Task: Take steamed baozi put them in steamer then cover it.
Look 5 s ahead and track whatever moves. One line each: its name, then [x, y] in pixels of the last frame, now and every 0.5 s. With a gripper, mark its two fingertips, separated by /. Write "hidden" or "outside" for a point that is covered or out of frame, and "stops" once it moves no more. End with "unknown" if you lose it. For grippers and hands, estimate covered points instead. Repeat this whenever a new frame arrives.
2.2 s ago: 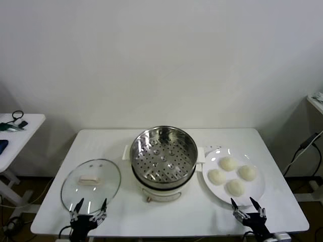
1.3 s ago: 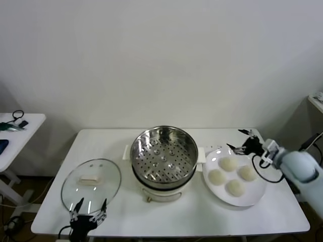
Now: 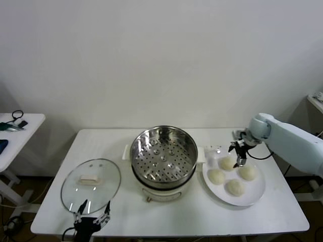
white baozi: [228, 163] [227, 162] [220, 147] [194, 129] [170, 135] [165, 142] [162, 143] stops
robot's right gripper: [229, 154]/[233, 170] [228, 158]/[231, 171] [217, 136]/[222, 149] [175, 122]/[189, 132] [159, 137]/[174, 142] [157, 142]/[171, 146] [158, 134]/[176, 140] [202, 130]/[214, 146] [218, 159]/[224, 178] [221, 168]/[223, 186] [218, 170]/[219, 184]

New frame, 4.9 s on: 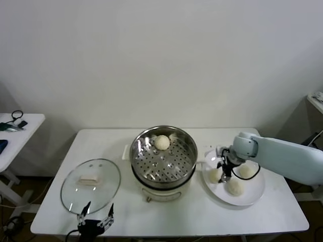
white baozi: [217, 175] [201, 160] [186, 145] [172, 134] [163, 143] [153, 151] [148, 156] stops
white baozi: [235, 188] [235, 188] [235, 188] [235, 188] [235, 188] [235, 188] [235, 188] [235, 188] [235, 188] [229, 168] [222, 148]
robot's right gripper: [218, 170]/[219, 184] [219, 161]/[221, 175] [204, 126]/[207, 141] [164, 133]/[167, 149] [151, 147]/[153, 162] [151, 145]/[154, 163] [194, 135]/[198, 154] [231, 161]/[237, 181] [239, 175]/[243, 194] [235, 179]/[238, 196] [231, 168]/[236, 184]

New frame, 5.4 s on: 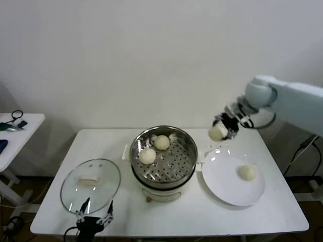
white baozi: [217, 133] [171, 141] [163, 170] [163, 173] stops
white baozi: [247, 172] [247, 172] [247, 172] [247, 172] [247, 172] [247, 172] [247, 172] [247, 172] [244, 167] [231, 142] [209, 148]
robot's right gripper: [204, 122]/[214, 137] [160, 144]/[177, 151] [155, 171]/[173, 173] [153, 174]/[174, 175] [176, 141]/[196, 150] [235, 134]/[246, 151] [249, 156]/[257, 173] [247, 165]/[254, 181] [247, 165]/[253, 180] [224, 134]/[229, 149] [183, 135]/[189, 151]

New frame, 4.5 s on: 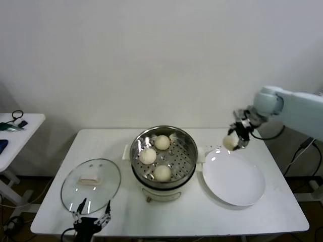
white baozi: [231, 142] [209, 148] [188, 154] [179, 157] stops
robot's left gripper: [86, 198]/[109, 200] [84, 197]/[107, 199] [84, 198]/[107, 199] [83, 199]/[106, 200] [79, 197]/[103, 197] [75, 189]/[98, 189] [73, 175]/[97, 177] [60, 171]/[83, 177] [75, 179]/[86, 188] [80, 171]/[87, 181] [84, 168]/[87, 175]
robot's right gripper: [224, 134]/[229, 149] [183, 135]/[189, 151] [180, 149]/[185, 164] [175, 146]/[180, 164] [181, 129]/[182, 147] [217, 110]/[206, 124] [244, 124]/[227, 132] [261, 168]/[242, 170] [264, 183]/[245, 183] [268, 188]/[248, 188] [269, 190]/[248, 189]

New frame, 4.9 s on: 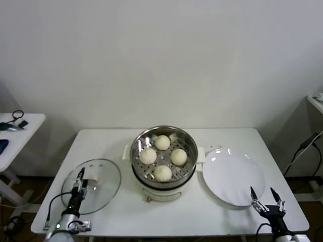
glass lid with white handle: [91, 186] [89, 186] [78, 175] [93, 155] [123, 148] [153, 149] [163, 152] stops
robot's left gripper: [83, 168]/[87, 176] [85, 171]/[86, 173] [72, 160]/[73, 161] [74, 134]/[75, 135] [119, 129]/[119, 130] [150, 129]/[150, 130] [160, 133]/[161, 134] [161, 136]/[161, 138] [162, 136]/[162, 139] [157, 133]/[161, 144] [141, 135]/[155, 149]
robot's right gripper: [269, 190]/[249, 189] [268, 188]/[248, 187] [269, 186]/[247, 185] [265, 184]/[244, 184] [261, 183]/[240, 183] [262, 185]/[241, 185] [262, 186]/[241, 186] [262, 186]/[241, 186] [263, 185]/[241, 185] [258, 186]/[237, 187] [255, 182]/[234, 182]

